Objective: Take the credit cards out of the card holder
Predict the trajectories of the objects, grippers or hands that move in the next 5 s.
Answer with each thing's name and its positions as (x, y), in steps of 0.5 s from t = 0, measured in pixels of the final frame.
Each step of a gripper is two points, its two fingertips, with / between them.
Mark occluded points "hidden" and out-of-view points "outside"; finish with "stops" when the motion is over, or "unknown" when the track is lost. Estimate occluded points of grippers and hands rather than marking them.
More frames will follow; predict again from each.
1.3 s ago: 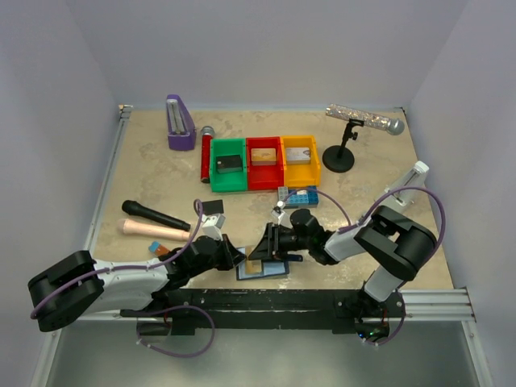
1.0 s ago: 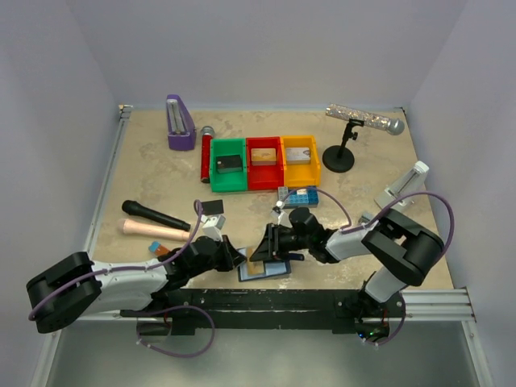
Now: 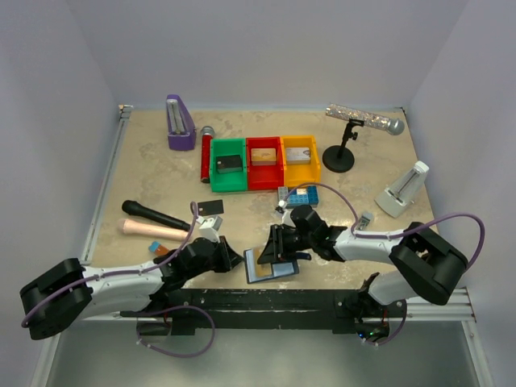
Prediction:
robot's left gripper: (242, 258)/(243, 258) (249, 259)/(251, 259) (253, 261)/(253, 261) (253, 260)/(253, 260) (253, 260)/(253, 260) (252, 259)/(252, 259) (252, 259)/(252, 259) (251, 259)/(251, 259) (251, 258)/(251, 258) (247, 259)/(247, 259) (245, 259)/(245, 259)
robot's right gripper: (258, 262)/(262, 263) (258, 263)/(262, 263) (258, 263)/(263, 264) (259, 263)/(264, 263) (261, 263)/(265, 263) (263, 263)/(267, 263) (265, 262)/(268, 262) (267, 262)/(269, 262) (270, 262)/(271, 262) stops

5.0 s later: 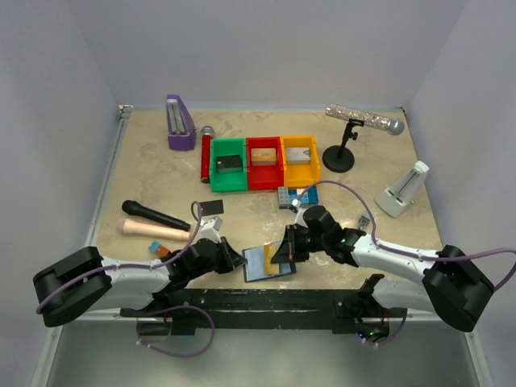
gold credit card: (272, 260) (277, 259) (277, 266) (277, 290) (277, 290) (273, 284) (254, 248) (228, 235) (237, 224) (239, 216) (242, 212)
robot's left gripper: (245, 259)/(245, 259) (242, 252)/(253, 252) (248, 243)/(255, 252) (263, 268)/(264, 275) (265, 280)/(265, 280) (266, 278)/(266, 278) (245, 246)/(245, 246) (219, 233)/(219, 233) (229, 222)/(229, 222) (231, 212)/(231, 212) (231, 211)/(232, 210)
robot's right gripper: (272, 261)/(272, 261) (279, 260)/(279, 260) (280, 272)/(280, 272) (280, 290)/(280, 290) (277, 289)/(277, 289) (276, 291)/(278, 282) (287, 257)/(298, 246) (293, 263)/(304, 255) (289, 262)/(300, 255) stops

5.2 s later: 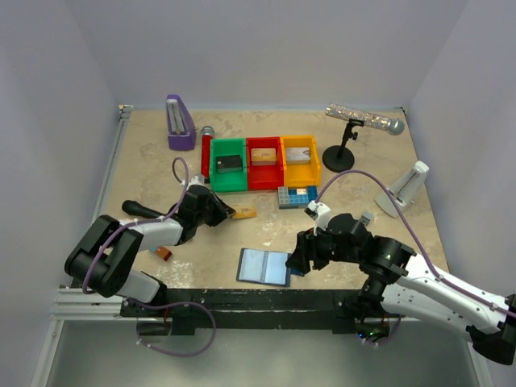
robot's left gripper: (231, 212)/(233, 210) (228, 210)/(232, 207) (226, 206)/(233, 202) (230, 252)/(238, 250) (233, 259)/(242, 257) (242, 264)/(251, 263) (242, 262)/(251, 261) (242, 264)/(251, 262) (248, 265)/(257, 264) (256, 264)/(264, 264) (267, 261)/(275, 262)
robot's right gripper: (286, 263)/(298, 256) (286, 263)/(298, 256) (286, 264)/(299, 258) (291, 274)/(309, 270) (299, 276)/(305, 276) (302, 274)/(302, 274) (297, 271)/(298, 271) (293, 272)/(293, 271) stops

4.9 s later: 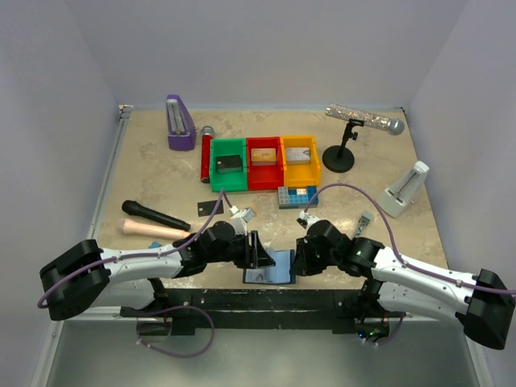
robot's left gripper: (267, 262)/(274, 262) (273, 262)/(281, 263) (276, 262)/(284, 264) (256, 256)/(272, 259) (252, 258)/(269, 261) (244, 263)/(258, 265) (241, 260)/(252, 260) (239, 255)/(246, 256) (246, 257)/(246, 257) (248, 261)/(248, 261) (248, 263)/(248, 263)
robot's right gripper: (291, 272)/(292, 271) (291, 271)/(292, 271) (292, 271)/(292, 271) (287, 271)/(288, 271) (286, 272)/(287, 272) (292, 271)/(292, 271) (295, 271)/(306, 268) (276, 259)/(282, 256) (257, 267)/(262, 266) stops

